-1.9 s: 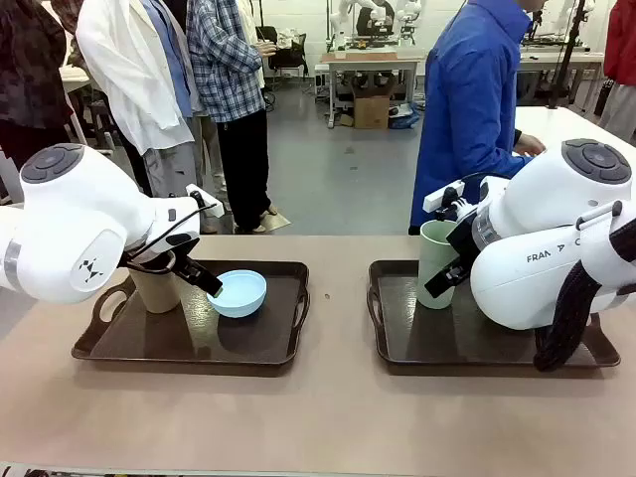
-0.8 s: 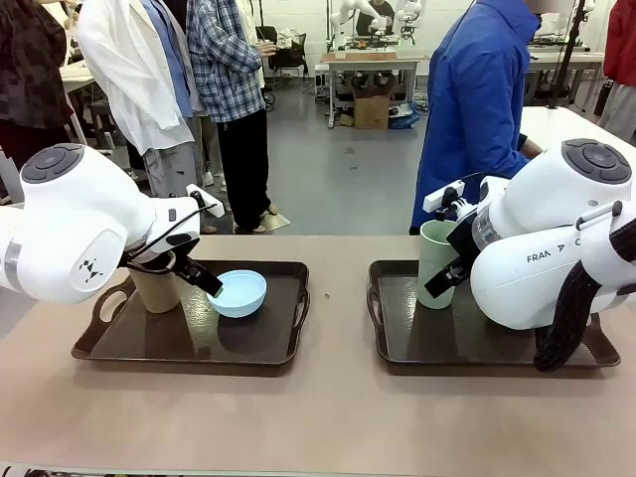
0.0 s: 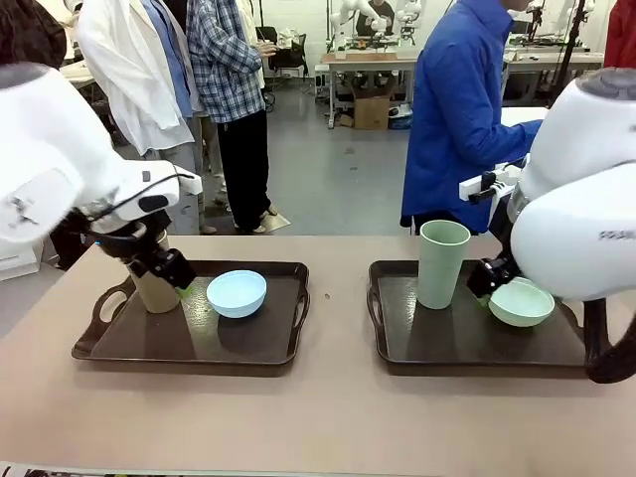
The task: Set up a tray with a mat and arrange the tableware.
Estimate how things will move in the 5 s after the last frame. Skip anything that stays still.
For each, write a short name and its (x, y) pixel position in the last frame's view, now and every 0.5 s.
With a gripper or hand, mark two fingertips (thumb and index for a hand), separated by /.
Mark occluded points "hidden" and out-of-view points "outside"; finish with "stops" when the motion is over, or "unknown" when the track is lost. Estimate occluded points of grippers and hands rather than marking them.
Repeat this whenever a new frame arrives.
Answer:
beige cloth mat: hidden (553, 134) (494, 170) (419, 174) (350, 180) (289, 190) (238, 199) (226, 205) (215, 212) (208, 208) (215, 207)
hand on the left: outside (558, 123)/(562, 132) (477, 161)/(473, 171) (399, 161)/(392, 172) (330, 163)/(321, 172) (274, 169)/(263, 173) (226, 176)/(213, 176) (208, 184)/(194, 189) (190, 192)/(175, 201) (183, 187)/(168, 196) (197, 174)/(185, 183)
hand on the right: outside outside (499, 151)/(510, 151) (431, 161)/(441, 164) (368, 172)/(376, 178) (311, 186)/(319, 194) (264, 197)/(271, 207) (255, 199)/(264, 209) (246, 201)/(257, 211) (241, 196)/(250, 207) (246, 203)/(249, 218)
robot's left gripper: (186, 292)/(146, 272) (157, 280)/(114, 273) (66, 220)/(53, 246) (39, 239)/(40, 278) (78, 253)/(70, 288) stops
robot's right gripper: (527, 278)/(481, 299) (557, 281)/(506, 292) (607, 275)/(579, 259) outside/(634, 286) outside outside stops

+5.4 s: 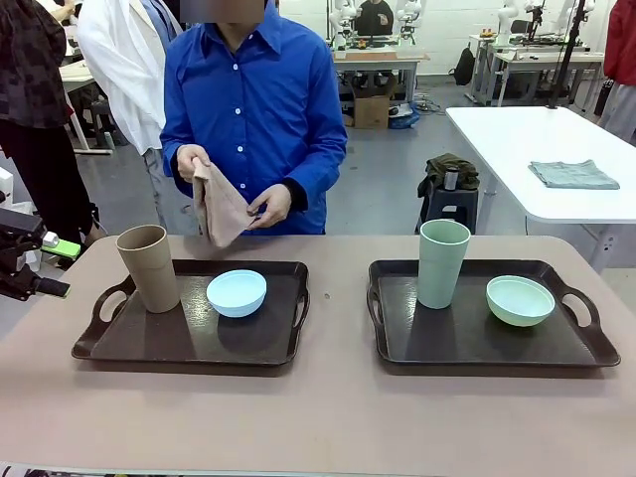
beige cloth mat: (221, 206) (235, 185) (239, 181) (236, 193) (241, 205) (237, 206) (234, 202) (232, 194) (225, 181) (217, 163) (230, 159)
hand on the left: (208, 164)/(199, 173) (232, 151)/(225, 160) (222, 151)/(216, 162) (216, 154)/(212, 169) (234, 150)/(229, 169) (224, 156)/(217, 171) (214, 154)/(208, 169) (206, 150)/(204, 164) (201, 132)/(202, 144) (207, 100)/(210, 108) (230, 96)/(232, 104)
hand on the right: (249, 210)/(248, 227) (249, 174)/(242, 189) (248, 154)/(234, 164) (245, 153)/(239, 164) (241, 156)/(240, 167) (230, 156)/(221, 165) (228, 155)/(215, 167) outside outside (301, 191)/(296, 206) outside
robot's left gripper: (76, 256)/(67, 291) (60, 241)/(53, 261) (7, 210)/(5, 200) (4, 155)/outside (16, 159)/outside (25, 176)/(16, 152) (24, 181)/(37, 151) (65, 226)/(89, 190) (65, 229)/(89, 200) (66, 232)/(90, 202) (80, 259)/(105, 234)
robot's right gripper: outside outside/(621, 261) (523, 199)/(481, 187) (439, 168)/(384, 160) (435, 174)/(380, 167) (419, 178)/(365, 172) (319, 226)/(264, 227) (287, 264)/(237, 267) (279, 258)/(229, 258) (279, 261)/(229, 262) (288, 274)/(241, 270)

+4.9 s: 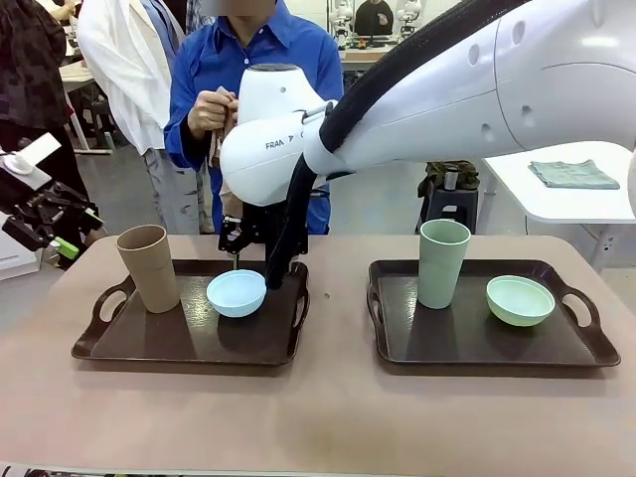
brown cup: (150, 268) (150, 268) (150, 268) (150, 268) (150, 268) (151, 268) (153, 268) (155, 268) (155, 268) (148, 262) (134, 248)
light blue bowl: (237, 293) (237, 293) (237, 293) (237, 293) (237, 293) (237, 293) (237, 293) (237, 293) (240, 297) (229, 287) (223, 273)
beige cloth mat: (231, 159) (226, 161) (222, 163) (219, 165) (227, 176) (231, 186) (233, 193) (237, 191) (238, 169) (245, 147) (246, 139)
hand on the left: (232, 95)/(235, 103) (222, 98)/(220, 106) (213, 101)/(205, 109) (207, 104)/(194, 112) (218, 118)/(214, 127) (224, 130)/(222, 139) (220, 139)/(218, 148) (186, 136)/(183, 145) (159, 119)/(172, 132) (160, 71)/(170, 85) (155, 51)/(163, 65)
hand on the right: outside outside outside (230, 112)/(217, 111) (237, 122)/(226, 129) (238, 128)/(229, 136) (249, 134)/(244, 141) (303, 136)/(309, 147) (326, 127)/(315, 138) (327, 89)/(318, 98) (328, 66)/(320, 75)
robot's left gripper: (75, 254)/(100, 228) (99, 259)/(122, 234) (115, 270)/(138, 247) (123, 279)/(148, 256) (127, 286)/(152, 264) (139, 284)/(163, 262) (149, 289)/(167, 272) (154, 289)/(168, 275) (156, 287)/(166, 277) (156, 286)/(165, 276) (124, 266)/(143, 241)
robot's right gripper: (286, 270)/(238, 267) (291, 290)/(245, 285) (287, 294)/(242, 288) (294, 290)/(250, 285) (293, 287)/(249, 283) (293, 288)/(249, 285) (289, 291)/(250, 289) (283, 297)/(256, 296) (271, 297)/(268, 297) (270, 295)/(268, 295) (241, 247)/(239, 247)

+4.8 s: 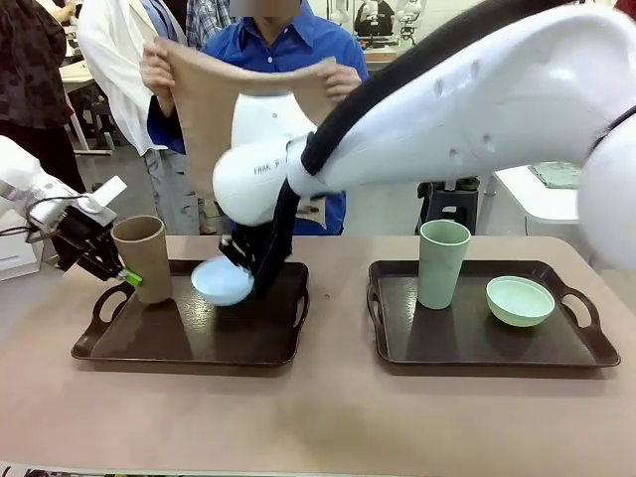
brown cup: (144, 258) (119, 232) (93, 206) (78, 191) stops
light blue bowl: (223, 281) (223, 259) (224, 238) (224, 223) stops
beige cloth mat: (248, 134) (242, 148) (235, 161) (226, 180) (216, 206) (200, 246) (186, 286) (184, 315) (186, 325) stops
hand on the left: (161, 43)/(169, 57) (145, 63)/(155, 77) (129, 84)/(141, 96) (118, 118)/(130, 131) (116, 173)/(123, 187) (83, 237)/(94, 248) (41, 293)/(39, 302) (41, 334)/(34, 350) (99, 289)/(91, 305) (137, 258)/(127, 265) outside
hand on the right: (328, 66)/(320, 75) outside outside outside (315, 202)/(310, 218) (298, 242)/(295, 254) (283, 295)/(278, 306) (276, 331)/(279, 352) (292, 287)/(301, 304) (302, 257)/(312, 266) (314, 248)/(323, 253)
robot's left gripper: (140, 283)/(159, 261) (100, 241)/(120, 211) (80, 225)/(100, 194) stops
robot's right gripper: (256, 282)/(254, 282) (244, 209)/(242, 209) (261, 223)/(259, 223) stops

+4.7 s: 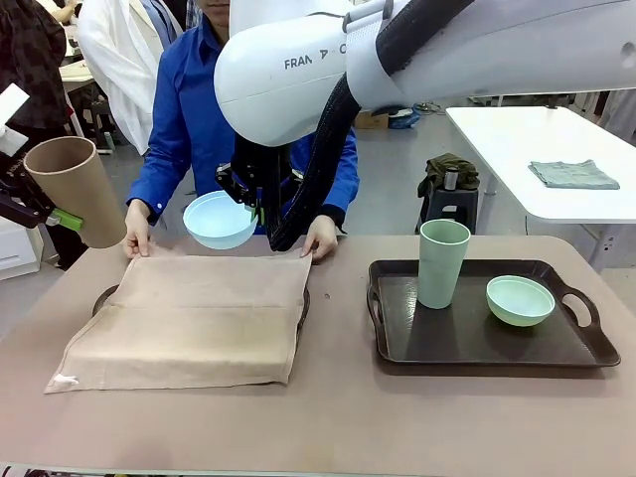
brown cup: (78, 191) (78, 191) (84, 198) (117, 234) (133, 255) (136, 257) (142, 263) (148, 272) stops
light blue bowl: (221, 220) (221, 220) (223, 226) (236, 258) (245, 278) (243, 284) (238, 294) stops
hand on the left: (144, 254)/(132, 257) outside outside (182, 235)/(177, 241) outside outside outside outside outside (495, 193)/(493, 202) (556, 174)/(553, 183)
hand on the right: (303, 254)/(313, 259) (321, 243)/(329, 249) (336, 235)/(342, 241) outside outside outside (346, 224)/(350, 232) (358, 211)/(362, 218) outside outside (493, 155)/(500, 155)
robot's left gripper: (81, 225)/(100, 194) (81, 225)/(100, 194) (81, 225)/(100, 194) (119, 263)/(136, 237) (133, 281)/(149, 258) (133, 282)/(149, 259) (140, 287)/(156, 263) (145, 300)/(163, 272) (142, 302)/(161, 273) (122, 306)/(135, 282) (91, 285)/(86, 268)
robot's right gripper: (258, 220)/(256, 220) (258, 220)/(256, 220) (258, 220)/(256, 220) (268, 262)/(266, 262) (277, 282)/(275, 282) (276, 283)/(274, 282) (266, 295)/(264, 295) (273, 297)/(257, 296) (284, 292)/(250, 290) (296, 278)/(253, 273) (325, 269)/(276, 263)

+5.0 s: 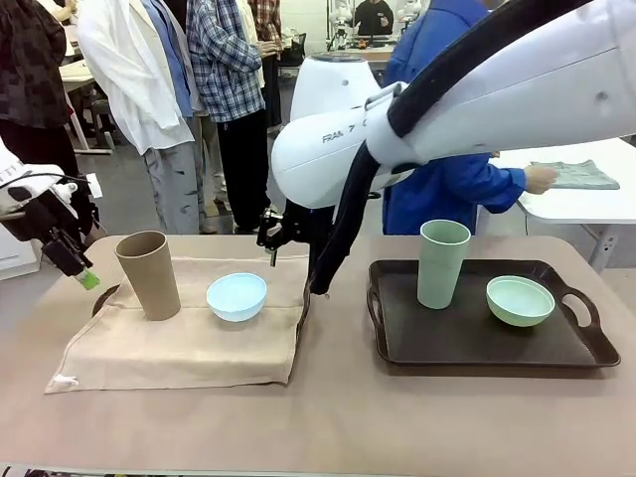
blue-green cloth mat: (573, 175) (572, 174) (571, 174) (561, 169) (546, 165) (515, 169) (482, 175) (450, 181) (442, 191) (440, 201) (447, 202)
hand on the left: (556, 174)/(553, 183) (566, 171)/(564, 180) (575, 168)/(576, 177) (565, 160)/(564, 170) (545, 155)/(542, 166) (500, 159)/(498, 172) (466, 164)/(461, 177) (432, 170)/(424, 182) (422, 177)/(411, 188) (414, 182)/(404, 195) (416, 187)/(408, 201)
hand on the right: (493, 155)/(500, 155) (521, 155)/(529, 155) (549, 154)/(559, 155) (550, 151)/(560, 153) (541, 148)/(551, 151) (516, 151)/(525, 155) (489, 157)/(499, 164) (462, 163)/(474, 172) (459, 176)/(474, 186) (460, 189)/(474, 198) (471, 189)/(485, 197)
robot's left gripper: (91, 285)/(86, 268) (102, 263)/(80, 248) (135, 213)/(109, 198) (133, 220)/(107, 206) (133, 220)/(107, 206) (130, 221)/(102, 207) (109, 203)/(80, 207) (95, 159)/(75, 191) (100, 196)/(80, 230) (100, 202)/(81, 234) (98, 192)/(75, 230)
robot's right gripper: (325, 269)/(276, 263) (351, 257)/(296, 249) (380, 245)/(317, 242) (375, 245)/(313, 242) (375, 245)/(313, 242) (396, 238)/(333, 236) (533, 234)/(470, 211) (610, 249)/(577, 191) outside outside outside

